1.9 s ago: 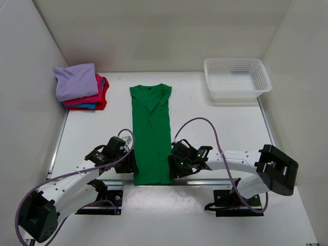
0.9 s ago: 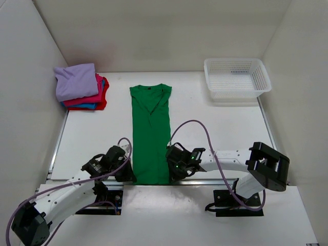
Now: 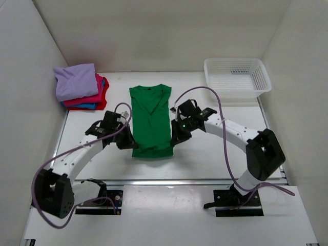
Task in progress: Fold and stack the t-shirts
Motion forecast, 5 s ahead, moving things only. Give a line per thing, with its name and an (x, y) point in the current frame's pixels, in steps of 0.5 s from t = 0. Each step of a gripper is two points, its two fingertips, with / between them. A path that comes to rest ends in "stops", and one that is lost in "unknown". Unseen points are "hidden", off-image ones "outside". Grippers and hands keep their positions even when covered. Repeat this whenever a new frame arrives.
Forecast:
robot's left gripper: (138, 146)/(138, 146) (134, 131)/(134, 131) (134, 124)/(136, 123) (127, 111)/(134, 107) (127, 148)/(136, 145) (128, 144)/(137, 141) (136, 146)/(136, 146) (134, 149)/(134, 149) (132, 141)/(132, 141) (132, 127)/(132, 127) (132, 111)/(132, 111)
robot's right gripper: (171, 145)/(171, 145) (167, 128)/(167, 128) (168, 120)/(168, 120) (166, 111)/(171, 110) (170, 140)/(175, 139) (167, 144)/(172, 143) (170, 147)/(170, 147) (172, 150)/(172, 150) (176, 146)/(176, 146) (175, 122)/(175, 122) (173, 106)/(173, 106)

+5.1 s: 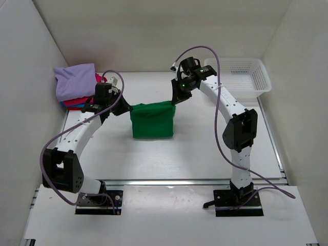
green t-shirt: (153, 120) (153, 119) (155, 113) (155, 113) (155, 113) (148, 113) (124, 92) (99, 75) (88, 77) (86, 80) (83, 79)
robot's left gripper: (132, 108)/(132, 108) (135, 105)/(135, 105) (129, 101)/(137, 97) (123, 105)/(135, 100) (135, 113)/(148, 111) (140, 113)/(141, 113) (119, 81)/(121, 81) (87, 60)/(89, 59) (70, 69)/(72, 68) (65, 79)/(67, 78) (57, 81)/(65, 78)
robot's right gripper: (173, 104)/(173, 104) (173, 101)/(173, 101) (171, 94)/(172, 94) (172, 92)/(182, 91) (202, 60)/(214, 59) (206, 74)/(219, 73) (218, 80)/(230, 80) (220, 86)/(231, 86) (210, 89)/(221, 89) (202, 92)/(213, 91) (196, 92)/(207, 90)

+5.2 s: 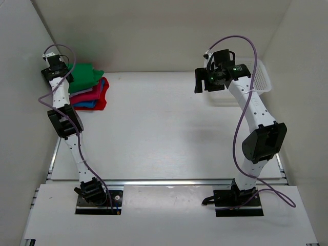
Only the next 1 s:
robot's left gripper: (51, 83)/(64, 78) (50, 58)/(68, 51) (87, 101)/(105, 98)
robot's right gripper: (195, 92)/(207, 90) (205, 110)/(222, 110) (209, 112)/(226, 114)

